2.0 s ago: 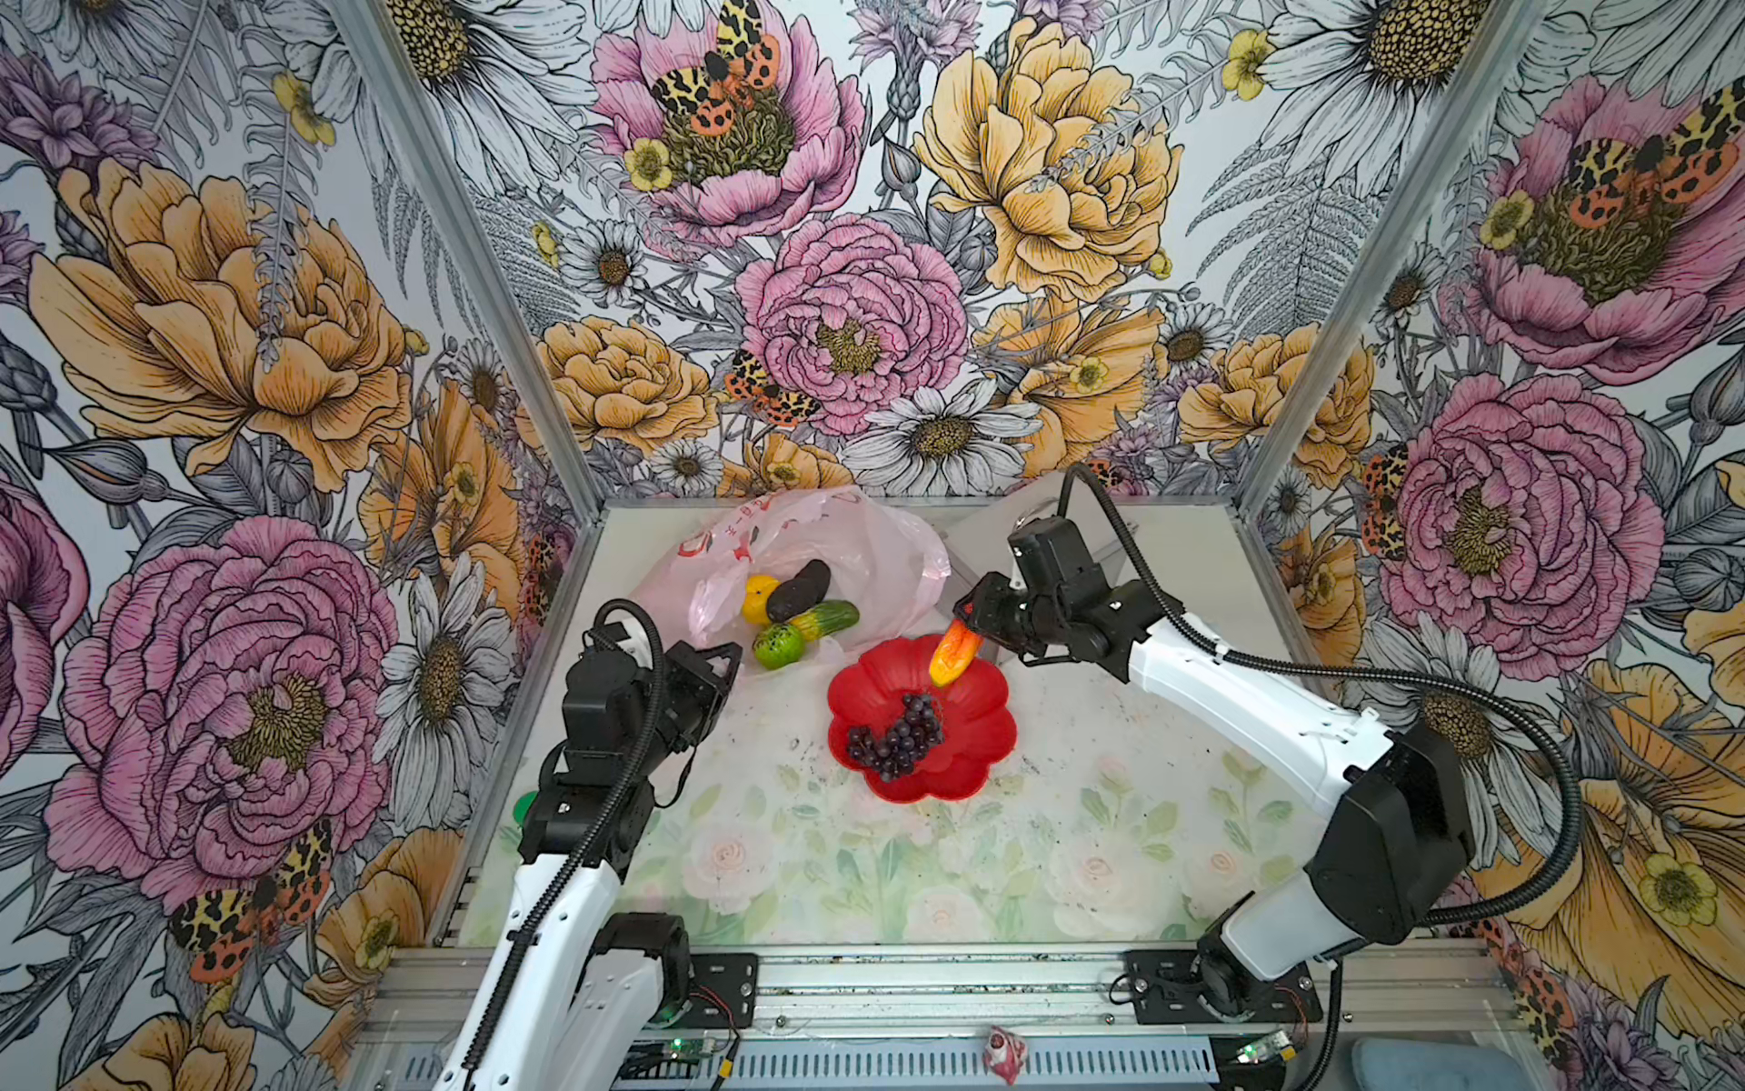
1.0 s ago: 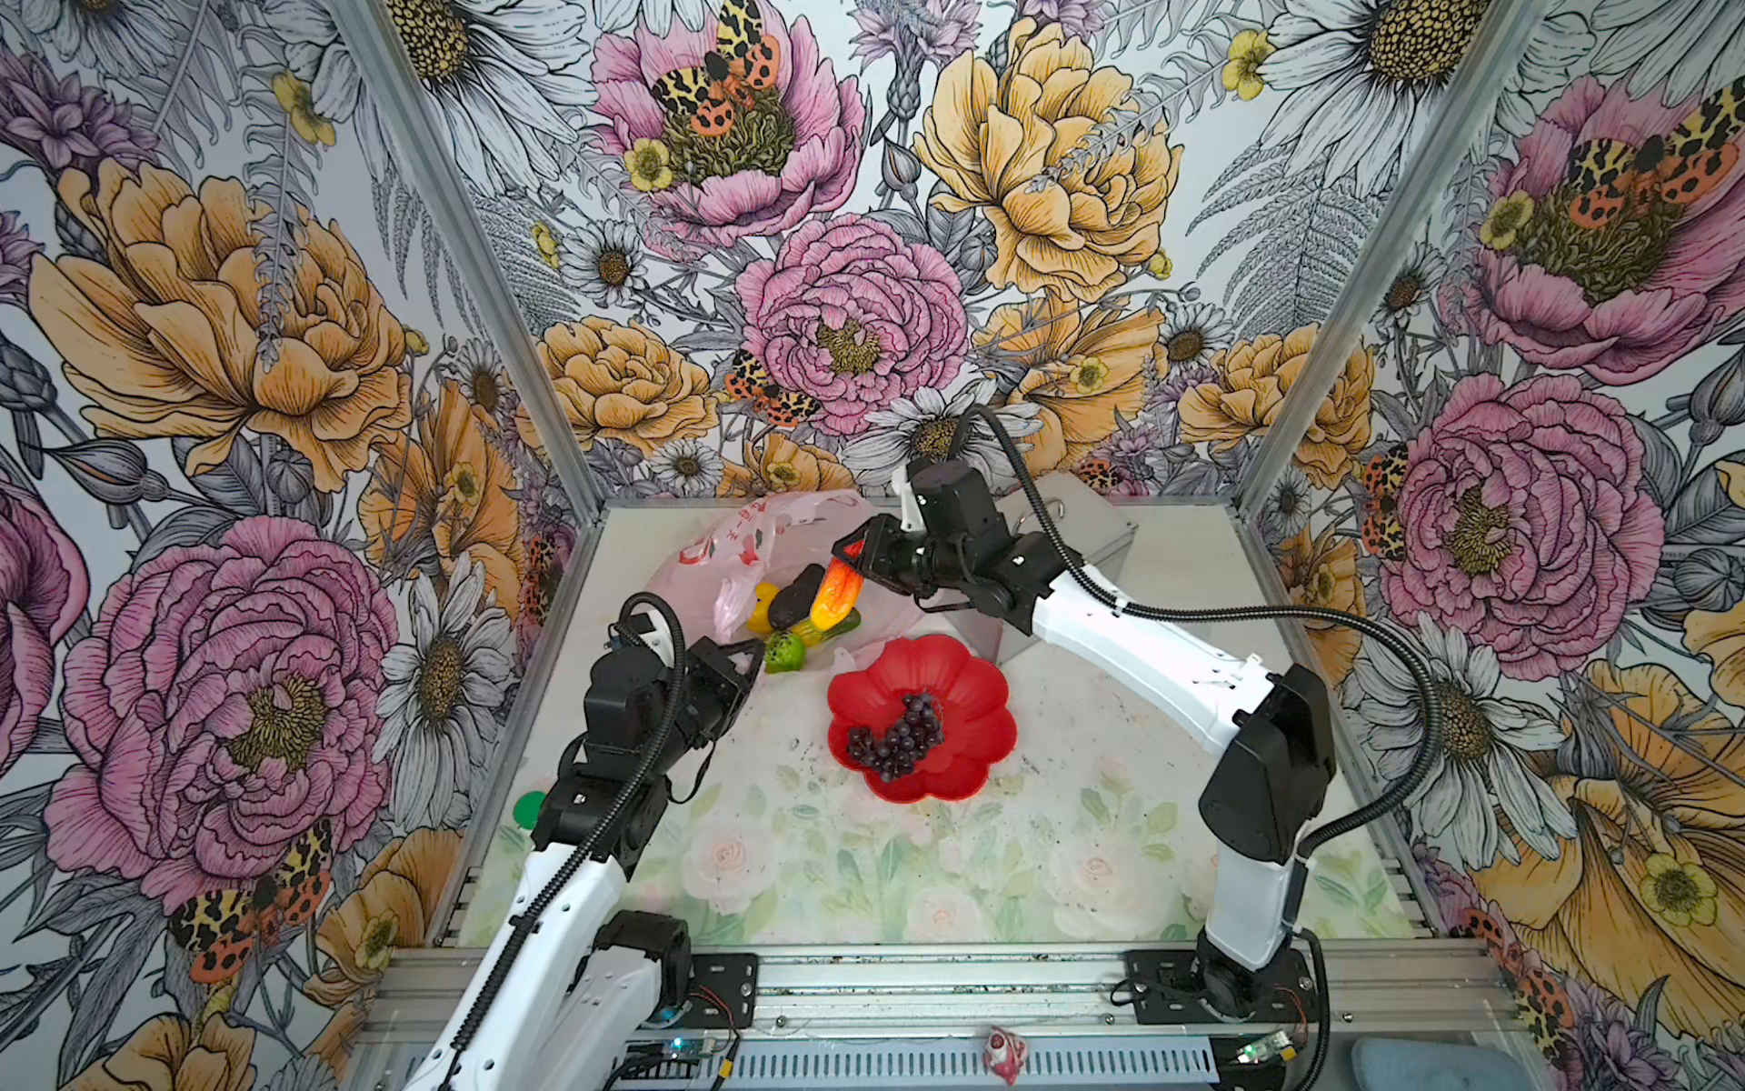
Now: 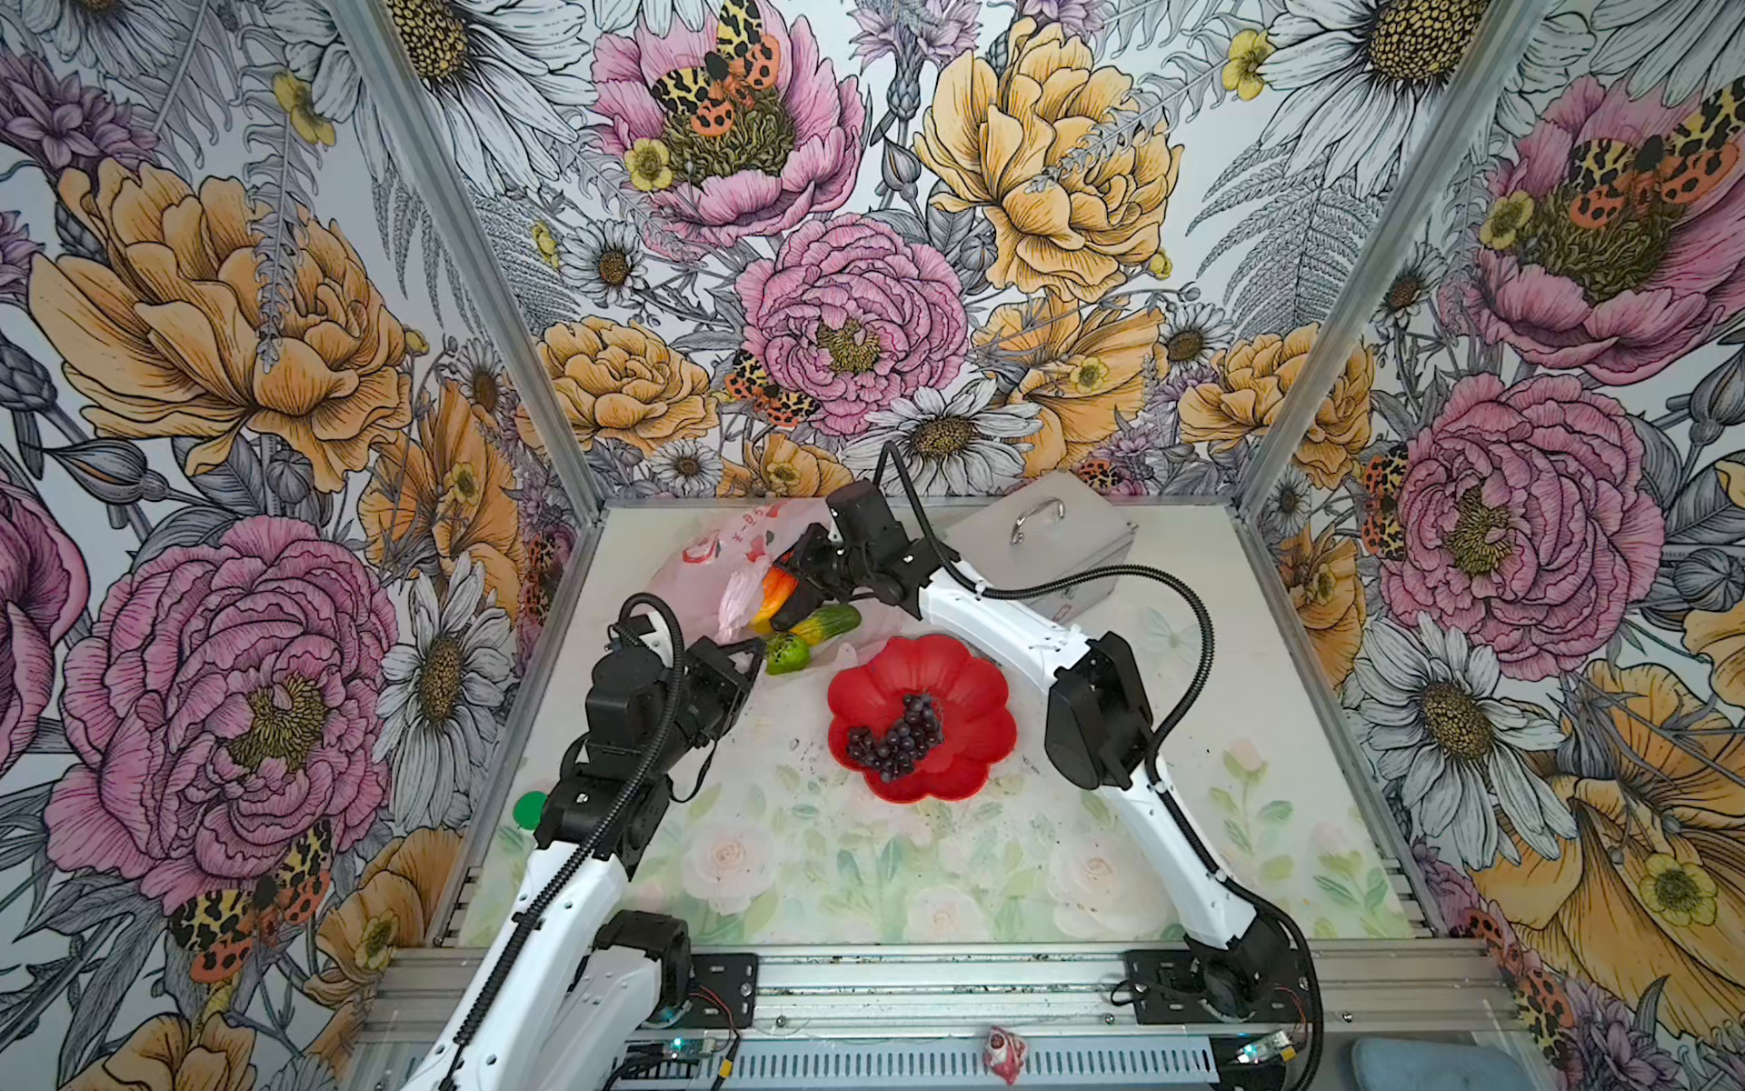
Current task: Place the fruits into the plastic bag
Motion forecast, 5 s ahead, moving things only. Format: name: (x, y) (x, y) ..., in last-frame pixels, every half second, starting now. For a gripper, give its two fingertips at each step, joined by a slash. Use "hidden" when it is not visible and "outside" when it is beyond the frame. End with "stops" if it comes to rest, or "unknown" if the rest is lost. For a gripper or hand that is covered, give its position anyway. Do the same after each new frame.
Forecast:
robot's right gripper: (775, 556)/(791, 570) (767, 552)/(793, 573) (767, 550)/(793, 568) (806, 562)/(845, 571) (916, 618)/(969, 640) (928, 679)/(984, 713) (893, 699)/(952, 726) (895, 708)/(956, 732) (891, 713)/(942, 730) (903, 714)/(934, 724) (908, 667)/(928, 675)

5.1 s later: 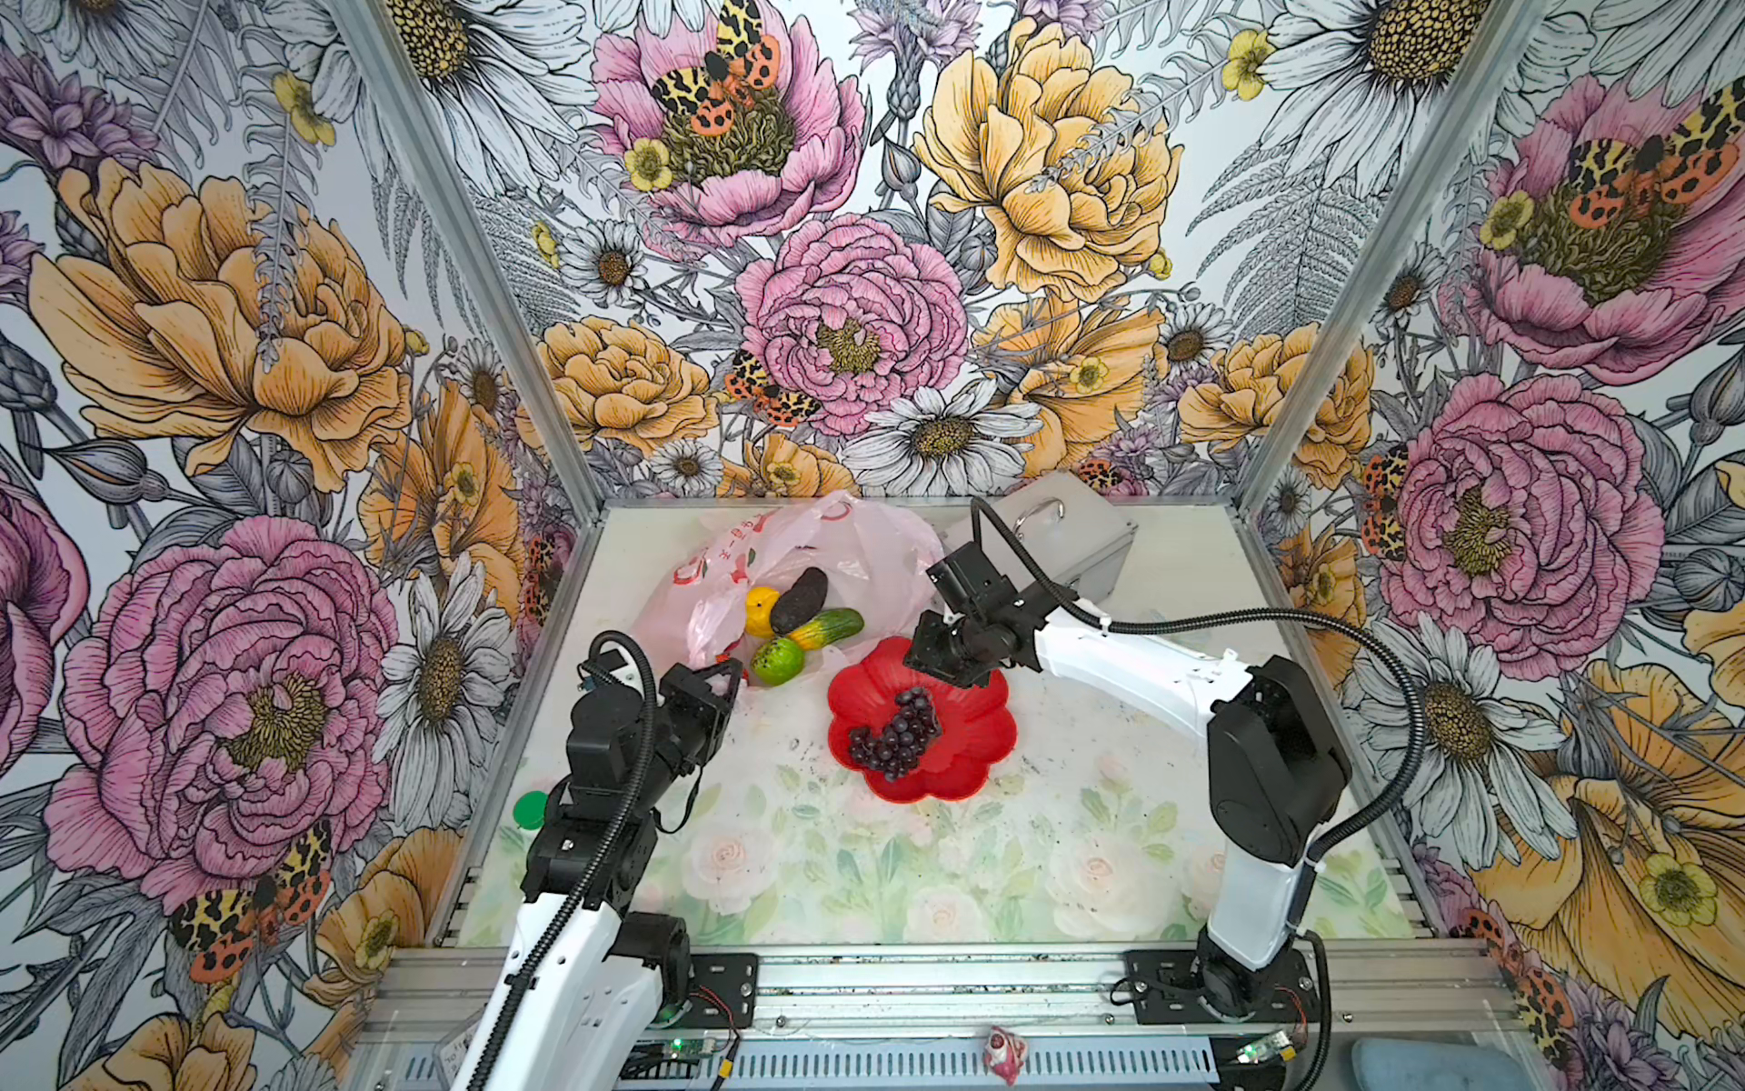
bunch of dark grapes: (897, 736) (897, 736) (898, 736) (910, 729) (926, 708) (924, 669) (890, 597) (835, 562) (825, 584) (813, 595) (796, 614)
robot's left gripper: (737, 664)/(738, 663) (736, 666)/(736, 665) (736, 667)/(736, 666) (735, 667)/(736, 666) (736, 666)/(736, 665) (739, 665)/(739, 664) (761, 664)/(762, 663) (772, 659)/(773, 657) (748, 637)/(748, 636) (742, 616)/(742, 615) (757, 609)/(757, 608)
robot's right gripper: (906, 660)/(930, 669) (893, 710)/(942, 725) (892, 723)/(937, 732) (905, 703)/(926, 708) (926, 676)/(943, 683) (916, 643)/(930, 650) (880, 536)/(892, 544) (818, 509)/(830, 516) (809, 536)/(819, 542) (801, 555)/(811, 561) (774, 566)/(783, 573)

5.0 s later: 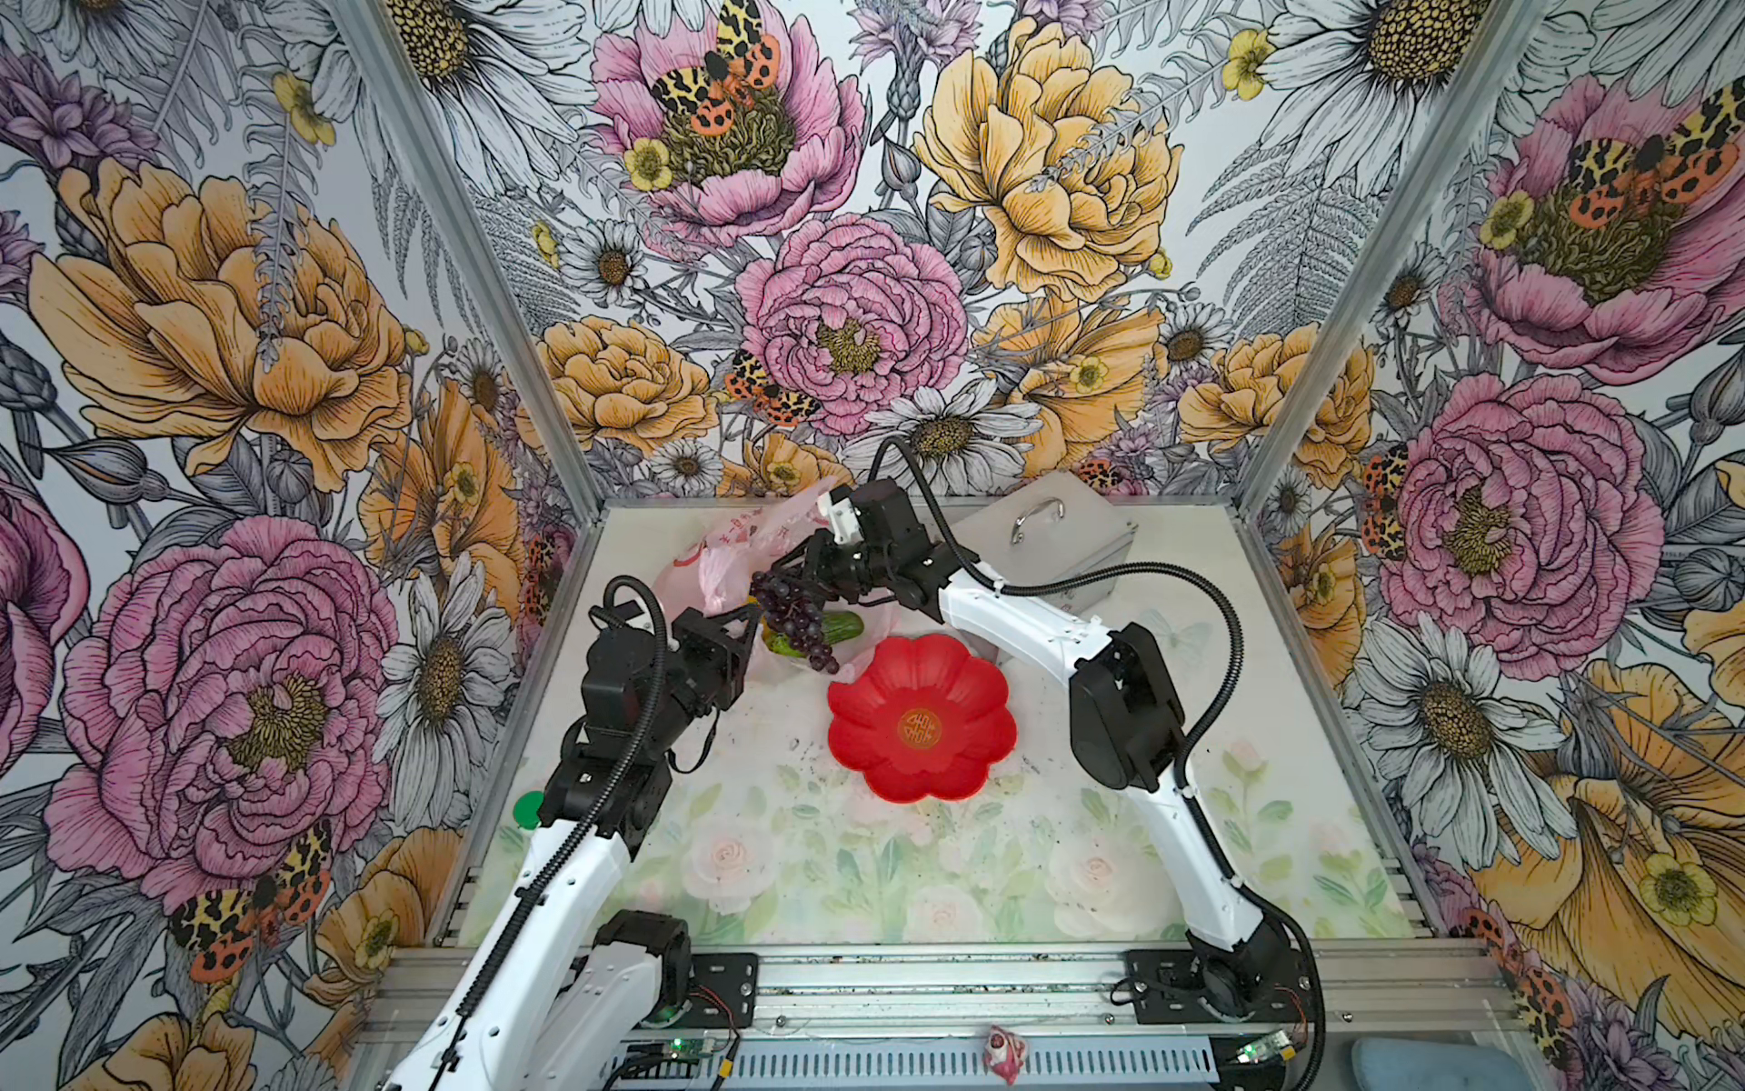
bunch of dark grapes: (796, 614) (788, 610) (782, 625) (772, 638) (769, 638) (765, 639) (761, 640) (756, 643) (750, 646) (782, 646) hidden
round green fruit: (780, 638) (774, 640) (772, 644) hidden hidden hidden hidden hidden (750, 668) (785, 671) (788, 676)
robot's left gripper: (757, 609)/(757, 608) (754, 620)/(754, 618) (746, 621)/(746, 620) (732, 622)/(732, 621) (728, 621)/(728, 619) (718, 620)/(718, 618) (716, 621)/(716, 620) (715, 628)/(715, 627) (697, 643)/(706, 600) (686, 670)/(737, 611) (762, 687)/(831, 660)
robot's right gripper: (774, 566)/(783, 573) (755, 555)/(764, 563) (751, 560)/(766, 573) (741, 546)/(767, 570) (739, 543)/(781, 570) (773, 527)/(825, 538) (860, 552)/(926, 549) (877, 579)/(930, 573) (898, 553)/(900, 553) stops

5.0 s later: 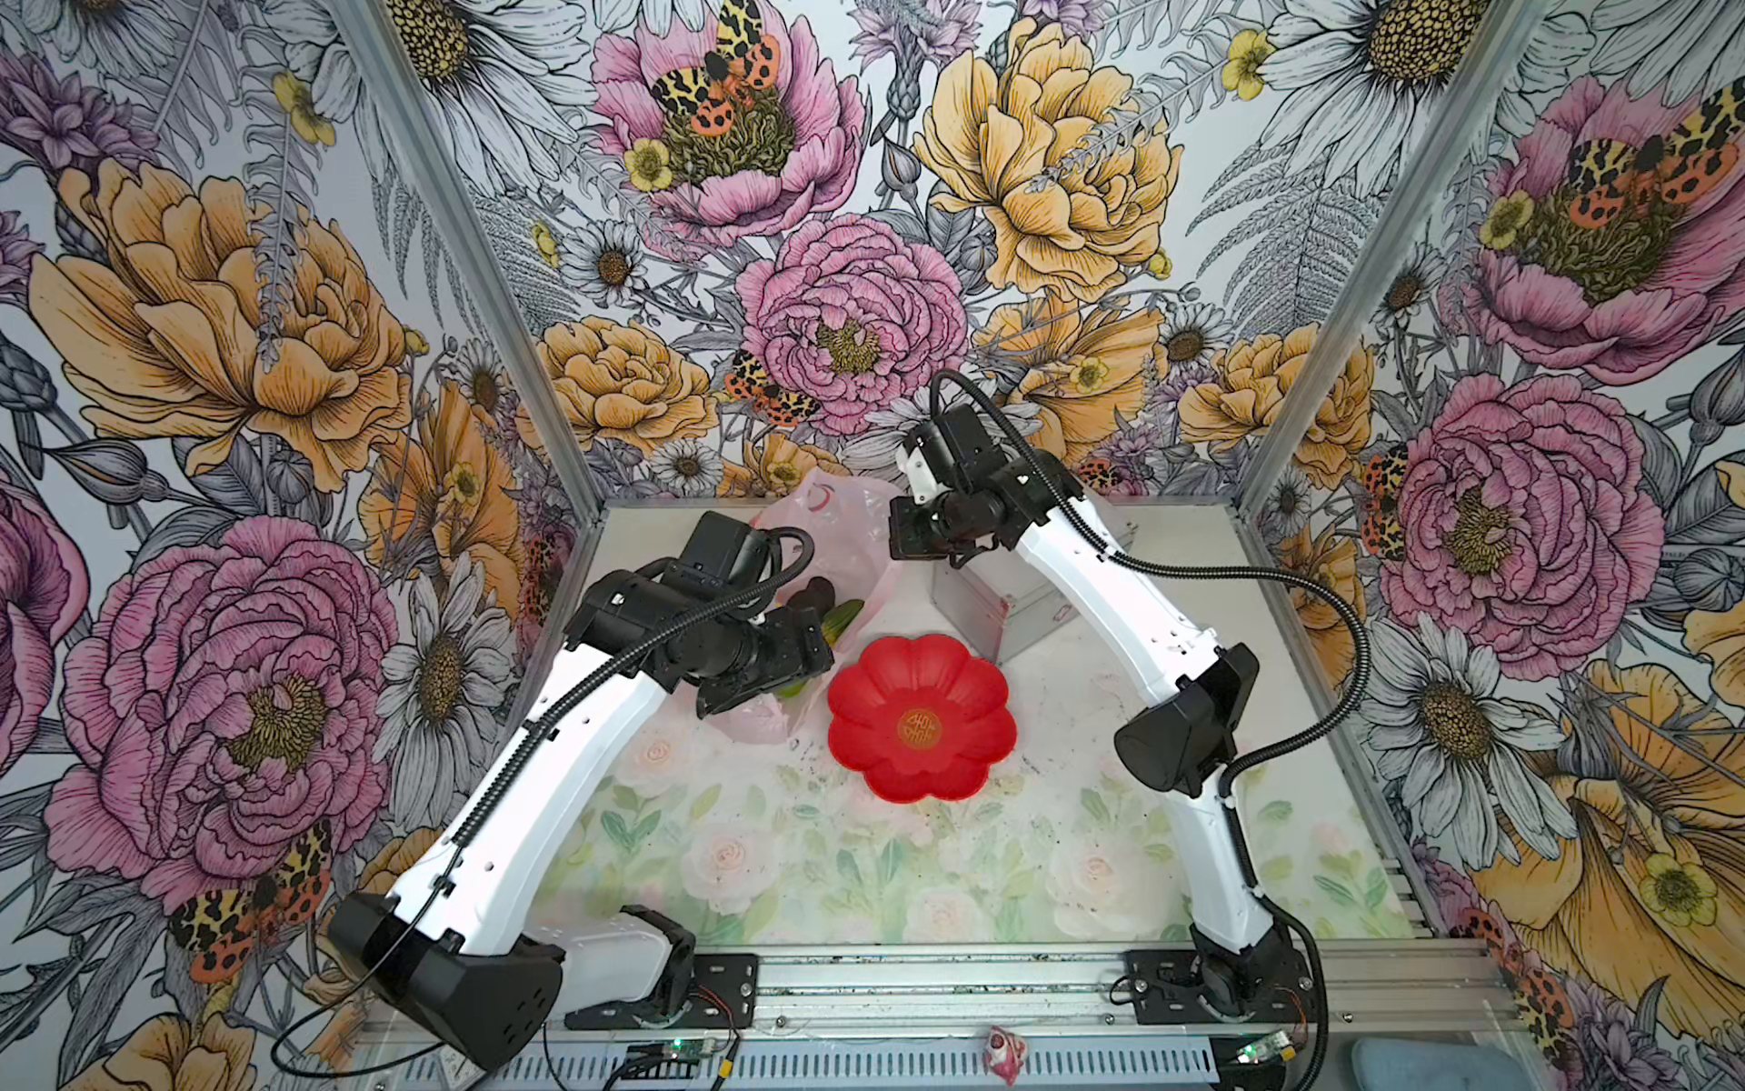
orange-red mango: hidden hidden (780, 747) (729, 658) (797, 634) stops
pink plastic bag: (796, 595) (793, 600) (788, 610) (773, 545) (838, 545) stops
round green fruit: (788, 676) (810, 677) (846, 679) (805, 618) (865, 609) stops
green-yellow papaya: (834, 625) (849, 633) (874, 648) (840, 588) (898, 589) stops
robot's left gripper: (762, 687)/(831, 660) (773, 621)/(775, 620) (651, 483)/(653, 482) (674, 420)/(675, 419) (756, 448)/(758, 447) (846, 468)/(854, 464) (792, 476)/(855, 444) (657, 490)/(725, 447) (617, 675)/(688, 637) (610, 659)/(682, 629) (626, 672)/(695, 651)
robot's right gripper: (895, 542)/(896, 542) (891, 529)/(892, 529) (880, 399)/(881, 399) (894, 374)/(895, 375) (901, 394)/(902, 395) (841, 443)/(842, 444) (848, 433)/(878, 456) (950, 426)/(1002, 452) (1103, 603)/(1177, 601) (1138, 651)/(1209, 656) (1132, 641)/(1200, 646)

